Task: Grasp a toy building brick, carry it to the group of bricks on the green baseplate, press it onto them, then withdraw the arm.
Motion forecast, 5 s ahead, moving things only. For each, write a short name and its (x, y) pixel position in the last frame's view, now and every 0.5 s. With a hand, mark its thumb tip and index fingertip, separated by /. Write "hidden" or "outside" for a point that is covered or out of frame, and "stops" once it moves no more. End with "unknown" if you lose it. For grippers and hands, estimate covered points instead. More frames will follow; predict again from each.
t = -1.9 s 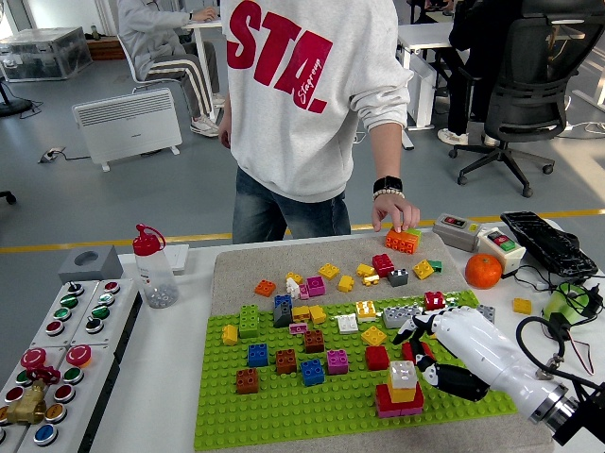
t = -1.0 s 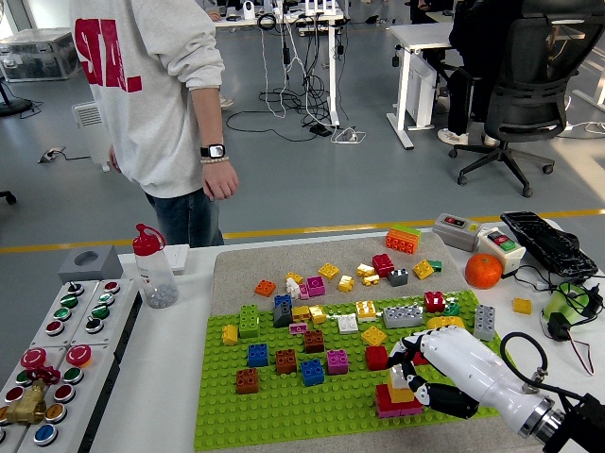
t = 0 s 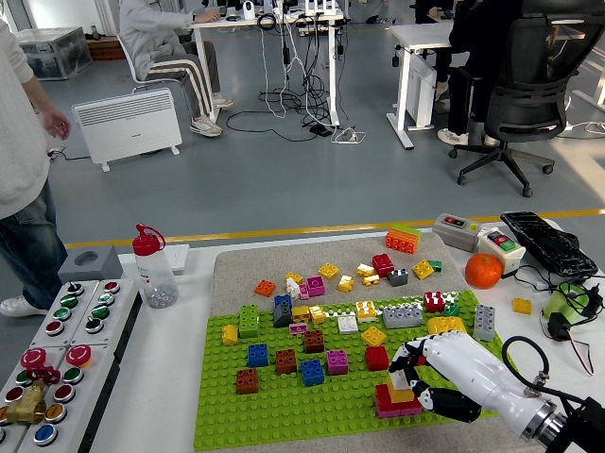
white and black robot hand: (407, 367)/(389, 371) (407, 368)/(390, 372) (407, 369)/(390, 374) (406, 371)/(390, 376) (406, 372)/(390, 377) (406, 360)/(390, 364) (434, 320)/(414, 313) (463, 292)/(454, 270) (487, 274)/(489, 242) (498, 277)/(503, 252) (498, 292)/(503, 256)

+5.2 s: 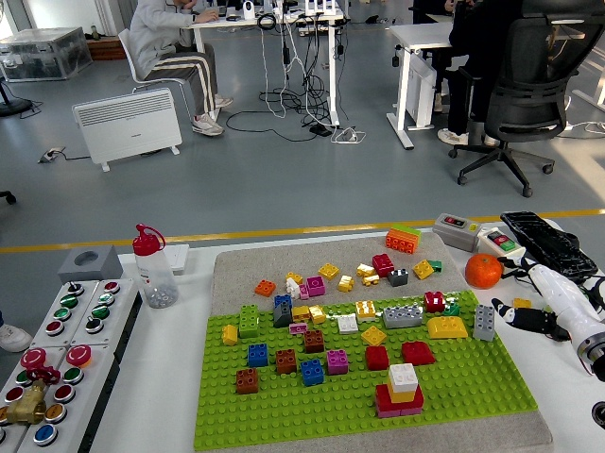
white and black robot hand: (494, 301)/(497, 259) (484, 319)/(488, 272) (479, 324)/(484, 278) (476, 326)/(482, 277) (475, 331)/(480, 282) (475, 334)/(480, 285) (476, 337)/(479, 289) (476, 339)/(477, 291) (478, 340)/(479, 296) (480, 340)/(481, 299) (481, 340)/(482, 302)

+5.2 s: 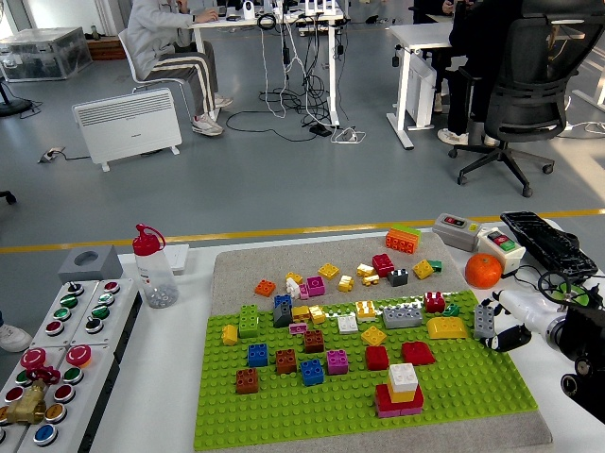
long gray toy brick: (484, 322) (483, 321) (480, 313) (483, 296) (462, 291) (422, 317) (409, 339) (416, 350) (416, 355) (415, 360) (412, 363)
white and black robot hand: (481, 341)/(483, 303) (481, 340)/(481, 302) (479, 333)/(478, 294) (482, 317)/(479, 275) (466, 315)/(454, 267) (430, 344)/(410, 290) (419, 366)/(397, 312) (423, 375)/(405, 323) (421, 379)/(406, 328) (420, 383)/(405, 333) (417, 387)/(402, 337)

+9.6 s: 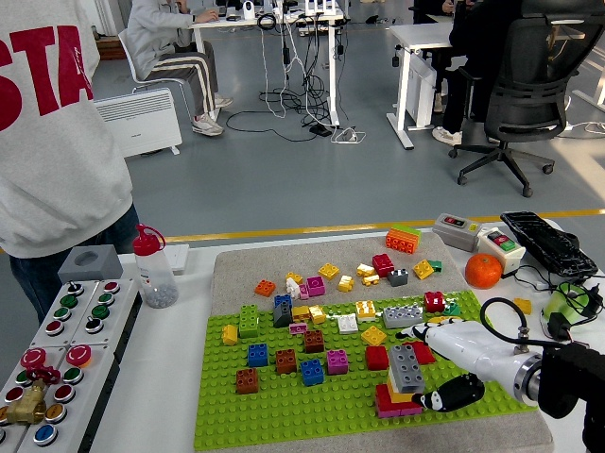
white and black robot hand: (413, 397)/(396, 336) (417, 389)/(401, 327) (420, 390)/(404, 324) (420, 390)/(403, 321) (414, 389)/(397, 319) (409, 390)/(393, 319) (410, 389)/(395, 318) (415, 387)/(398, 317) (415, 387)/(396, 317) (414, 386)/(394, 317) (425, 385)/(403, 317)

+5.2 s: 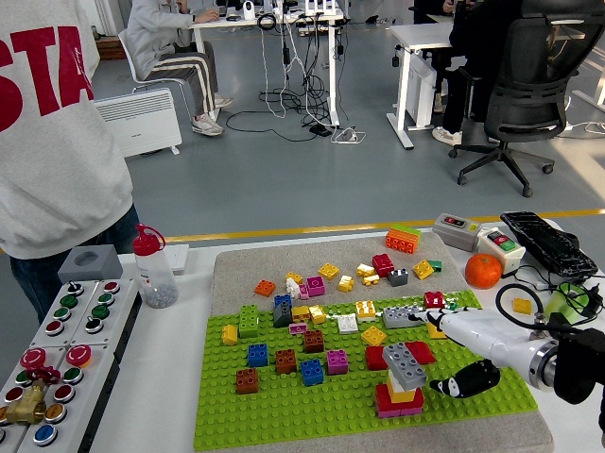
white and black robot hand: (431, 384)/(408, 317) (462, 383)/(440, 317) (492, 327)/(479, 275) (477, 280)/(457, 272) (444, 308)/(424, 309) (414, 335)/(397, 338) (400, 352)/(383, 357) (399, 358)/(382, 363) (404, 355)/(388, 362) (404, 361)/(388, 367) (407, 360)/(391, 367)
human hand with watch on the right: outside (137, 198)/(147, 203) (237, 201)/(259, 208) (244, 218)/(267, 228) (205, 235)/(225, 246) (199, 245)/(223, 253) stops
human hand on the left: outside (9, 277)/(6, 290) (38, 274)/(30, 282) (76, 256)/(66, 264) (63, 267)/(55, 275) stops

